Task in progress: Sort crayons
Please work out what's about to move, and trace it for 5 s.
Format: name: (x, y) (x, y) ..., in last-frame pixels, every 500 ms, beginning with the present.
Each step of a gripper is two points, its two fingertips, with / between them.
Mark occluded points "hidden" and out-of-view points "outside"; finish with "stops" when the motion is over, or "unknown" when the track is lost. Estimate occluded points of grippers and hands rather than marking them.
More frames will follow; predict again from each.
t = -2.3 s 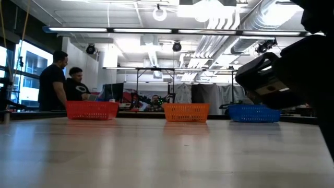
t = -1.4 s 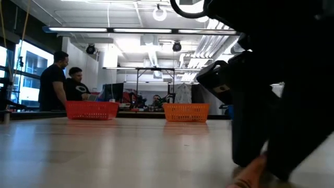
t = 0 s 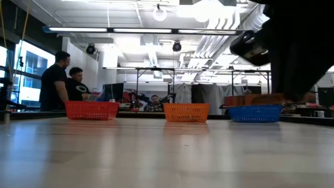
orange crayon: (270, 99) hidden hidden hidden hidden (250, 99) hidden hidden hidden hidden hidden
robot's left gripper: outside outside (111, 0)/outside (134, 0)/(140, 1) (137, 6)/(143, 7) (137, 7)/(143, 8) (137, 6)/(143, 7) (137, 6)/(144, 7) (127, 22)/(132, 24) (35, 38)/(38, 39) outside
robot's right gripper: (281, 105)/(281, 105) (254, 9)/(253, 9) (227, 31)/(227, 31) (225, 85)/(225, 85) (248, 95)/(248, 95) (256, 98)/(256, 98) (260, 107)/(260, 107) (255, 106)/(257, 106) (243, 94)/(246, 95) (228, 57)/(229, 60) (229, 52)/(228, 55)

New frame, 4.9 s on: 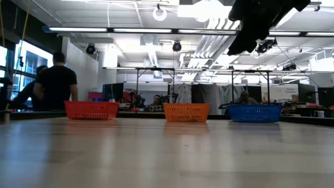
robot's left gripper: outside outside outside outside outside (10, 95)/(11, 94) outside outside outside outside outside
robot's right gripper: (229, 51)/(228, 55) (231, 50)/(230, 53) (231, 47)/(230, 51) (230, 45)/(229, 49) (230, 45)/(229, 49) (230, 45)/(229, 49) (231, 45)/(230, 49) (231, 46)/(230, 50) stops

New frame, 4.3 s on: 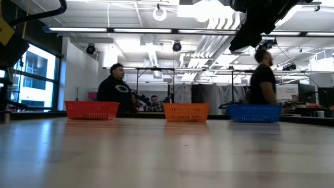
robot's left gripper: outside outside (69, 92)/(69, 92) (189, 7)/(189, 7) outside outside outside outside outside outside outside
robot's right gripper: (231, 46)/(230, 50) (232, 47)/(231, 51) (233, 48)/(232, 52) (227, 35)/(226, 40) outside outside outside outside outside outside outside

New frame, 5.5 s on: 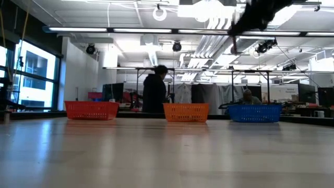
red-orange crayon: (234, 38) (239, 79) hidden hidden hidden hidden hidden hidden hidden hidden hidden
robot's left gripper: outside outside outside outside outside/(182, 0) (109, 15)/(113, 16) (83, 60)/(88, 61) (88, 57)/(93, 58) (89, 57)/(94, 58) (97, 52)/(102, 52) (98, 51)/(103, 51)
robot's right gripper: (226, 28)/(226, 29) (235, 80)/(235, 80) (245, 101)/(246, 101) (245, 104)/(248, 103) (232, 86)/(235, 88) (240, 19)/(237, 26) (268, 14)/(260, 23) (283, 48)/(274, 55) (285, 58)/(276, 63) (289, 42)/(279, 49) (295, 3)/(285, 13)

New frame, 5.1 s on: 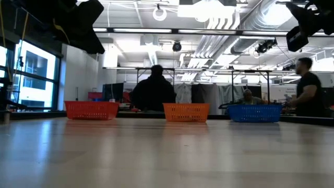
robot's left gripper: (98, 51)/(104, 51) (98, 54)/(102, 54) (87, 75)/(93, 74) (102, 65)/(107, 61) (95, 57)/(96, 51) (82, 24)/(76, 19) (83, 41)/(78, 37) (81, 41)/(76, 36) stops

